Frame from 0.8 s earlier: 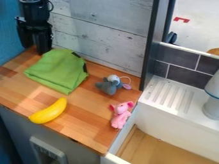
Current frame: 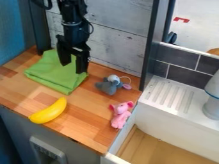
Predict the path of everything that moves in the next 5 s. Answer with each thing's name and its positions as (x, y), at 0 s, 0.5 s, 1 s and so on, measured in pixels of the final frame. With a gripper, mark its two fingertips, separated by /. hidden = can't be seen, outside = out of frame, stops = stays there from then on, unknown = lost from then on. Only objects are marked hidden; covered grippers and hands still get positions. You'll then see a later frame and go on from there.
gray plush mouse: (111, 85) (111, 85) (111, 85) (111, 85) (111, 85) (110, 85) (97, 78) (65, 74) (44, 77) (22, 79) (1, 81)
black robot gripper: (65, 65)/(81, 73) (82, 70)/(96, 76) (94, 74)/(108, 81) (102, 82)/(115, 90) (102, 86)/(113, 93) (99, 86)/(108, 93) (85, 77)/(92, 83) (56, 71)/(62, 77) outside outside outside

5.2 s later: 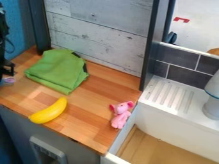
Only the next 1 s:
black robot gripper: outside (0, 77)/(15, 83) (27, 68)/(48, 75)

